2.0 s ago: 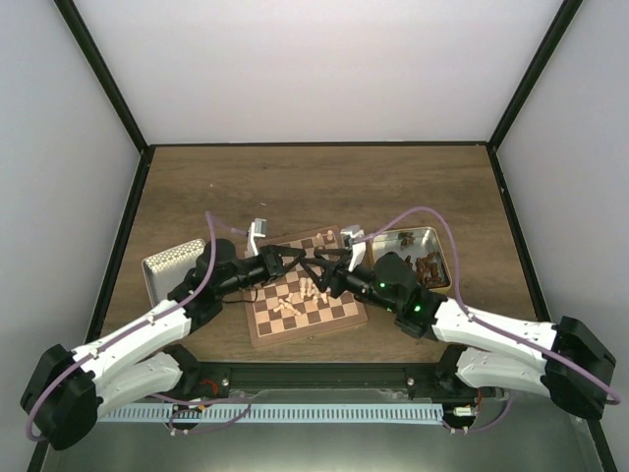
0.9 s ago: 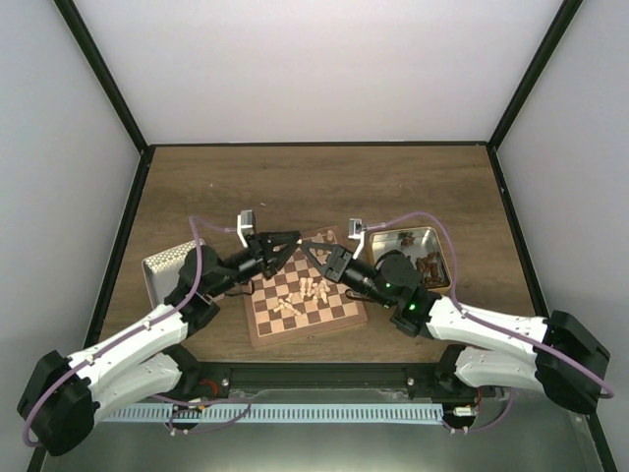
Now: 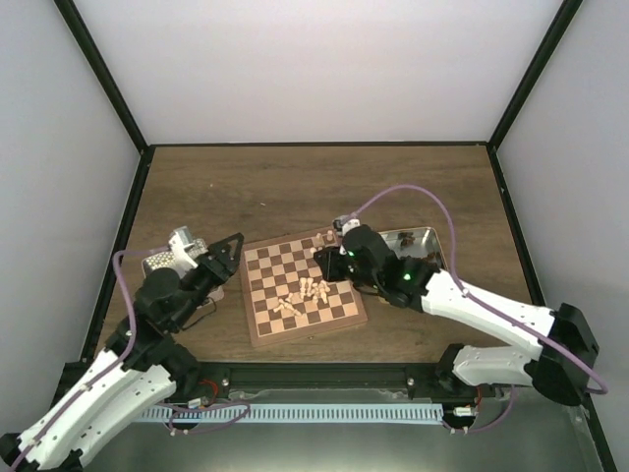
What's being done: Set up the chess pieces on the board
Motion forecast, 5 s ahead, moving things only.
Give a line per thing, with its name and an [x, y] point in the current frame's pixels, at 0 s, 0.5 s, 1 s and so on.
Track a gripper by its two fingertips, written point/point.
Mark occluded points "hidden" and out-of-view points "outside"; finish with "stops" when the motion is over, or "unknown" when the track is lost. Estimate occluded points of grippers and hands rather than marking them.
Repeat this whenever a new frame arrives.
left gripper: [242, 235]/[242, 240] [228, 240]/[230, 245] [221, 248]/[223, 253] [222, 249]/[225, 253] [222, 250]/[225, 253] [223, 250]/[225, 253] [225, 250]/[227, 253] stops
right gripper: [316, 250]/[313, 257] [314, 253]/[307, 258] [311, 255]/[300, 260] [313, 255]/[302, 260] [313, 254]/[301, 259] [312, 253]/[300, 258] [315, 253]/[304, 258] [319, 262]/[309, 267] [318, 283]/[309, 288] [317, 300]/[309, 305] [316, 301]/[309, 307]

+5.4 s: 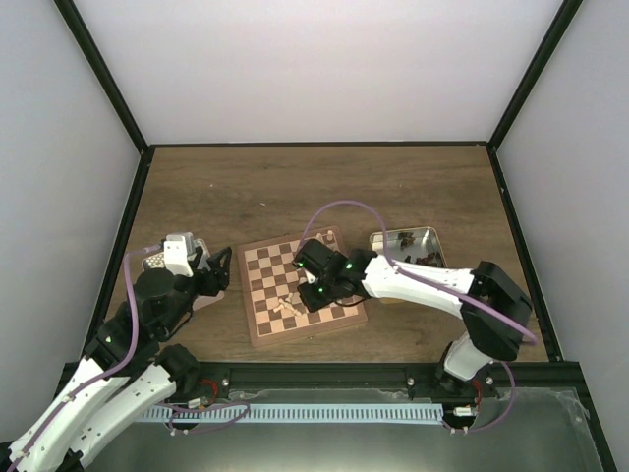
light wooden chess piece: hidden [310, 287] [310, 287] [310, 287] [310, 287] [310, 287] [310, 287] [309, 287] [304, 290] [300, 295] [300, 296]
left gripper: [229, 248]/[231, 252] [227, 247]/[229, 251] [227, 247]/[229, 251] [227, 247]/[229, 251] [227, 247]/[229, 251] [228, 247]/[230, 251] [229, 247]/[231, 251] [229, 247]/[231, 251] [230, 247]/[232, 251] [242, 253]/[243, 257] [267, 265]/[268, 269]
right gripper: [316, 302]/[309, 308] [292, 276]/[284, 280] [300, 263]/[290, 268] [299, 260]/[288, 265] [301, 262]/[289, 267] [311, 276]/[300, 281] [321, 291]/[310, 296] [327, 301]/[317, 306] [325, 301]/[317, 306] [317, 295]/[313, 300] [297, 283]/[295, 289]

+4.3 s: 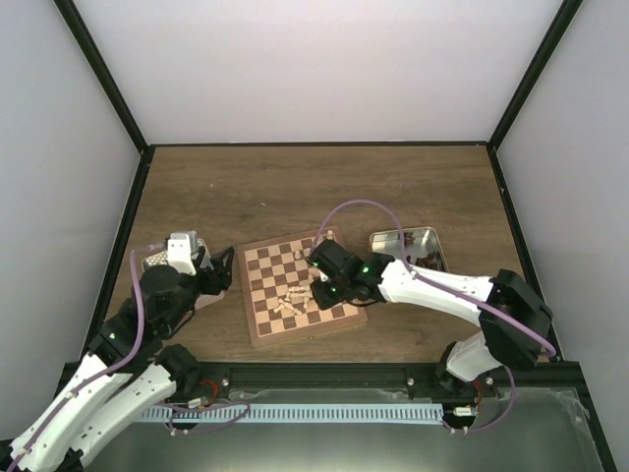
light wooden knight: hidden hidden [280, 277] hidden [278, 265] [275, 252] [276, 253] [278, 254] [277, 252] [277, 248] [279, 244]
left gripper: [232, 247]/[234, 251] [260, 264]/[261, 268] [281, 265]/[280, 269] [280, 266]/[278, 271] [274, 257]/[275, 261] [271, 243]/[271, 251] [272, 245]/[272, 255] [273, 245]/[273, 257] [272, 243]/[273, 256] [262, 240]/[264, 251] [235, 236]/[237, 240]
right gripper: [323, 300]/[317, 304] [306, 286]/[304, 293] [281, 276]/[277, 282] [279, 273]/[276, 279] [290, 256]/[284, 264] [278, 253]/[275, 258] [284, 247]/[277, 258] [285, 248]/[278, 259] [283, 248]/[276, 257] [281, 246]/[277, 253] [283, 242]/[280, 248]

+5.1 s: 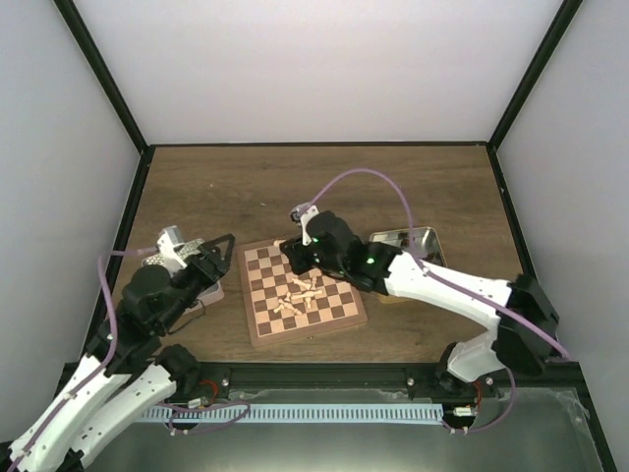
light wooden knight: [279, 243] hidden hidden hidden hidden hidden hidden [261, 252] stops
left gripper: [232, 235]/[234, 239] [205, 248]/[208, 252] [193, 248]/[196, 251] [188, 249]/[192, 252] [183, 250]/[187, 253] [183, 250]/[187, 253] [183, 250]/[187, 253] [185, 249]/[189, 252] [190, 248]/[194, 251] stops
right gripper: [283, 242]/[280, 248] [262, 252]/[264, 262] [264, 259]/[256, 264] [265, 259]/[255, 264] [263, 258]/[254, 263] [264, 258]/[253, 263] [269, 260]/[258, 265] [281, 267]/[271, 272] [314, 290]/[304, 295] [310, 291]/[300, 296] [305, 291]/[297, 296]

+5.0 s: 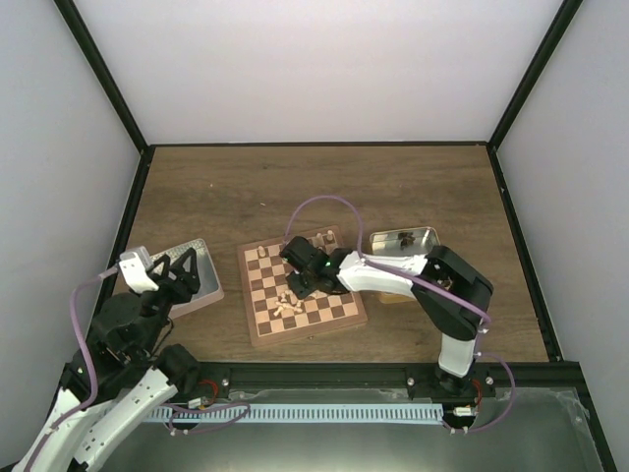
tall light wooden chess piece: hidden [294, 267] [281, 269] [277, 274] [275, 272] [271, 267] hidden hidden hidden hidden hidden
left gripper: [192, 248]/[195, 251] [239, 257]/[240, 261] [271, 264]/[271, 267] [281, 265]/[280, 270] [283, 267]/[281, 272] [275, 257]/[272, 264] [277, 243]/[274, 261] [286, 237]/[283, 262] [290, 236]/[287, 260] stops
right gripper: [305, 291]/[297, 296] [297, 268]/[293, 274] [283, 268]/[279, 275] [280, 272]/[275, 281] [281, 272]/[276, 281] [303, 266]/[291, 276] [322, 257]/[316, 274] [325, 254]/[328, 274] [328, 253]/[331, 274] stops

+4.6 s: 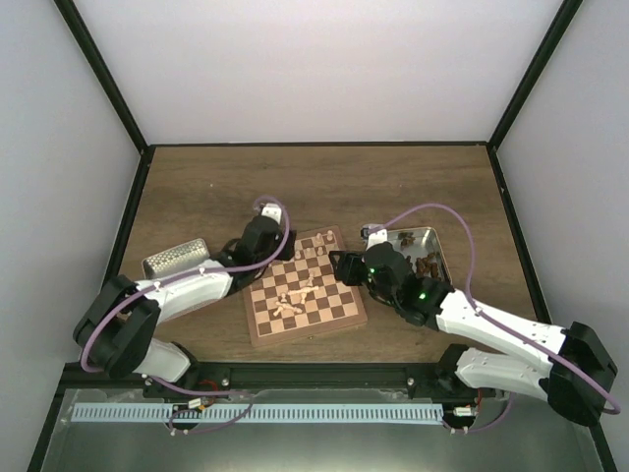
left gripper: [296, 234]/[292, 258] [294, 238]/[287, 255] [293, 242]/[282, 252] [292, 245]/[278, 249] [293, 244]/[279, 248] [293, 243]/[278, 247] [291, 239]/[275, 243] [278, 238]/[267, 249] [264, 239]/[259, 257] stops
right gripper: [330, 253]/[334, 274] [332, 253]/[336, 275] [334, 253]/[338, 276] [335, 254]/[339, 276] [335, 254]/[339, 276] [334, 254]/[338, 277] [332, 257]/[336, 279] [323, 271]/[325, 290] [314, 284]/[314, 300] [304, 287]/[305, 302] [297, 292]/[299, 306]

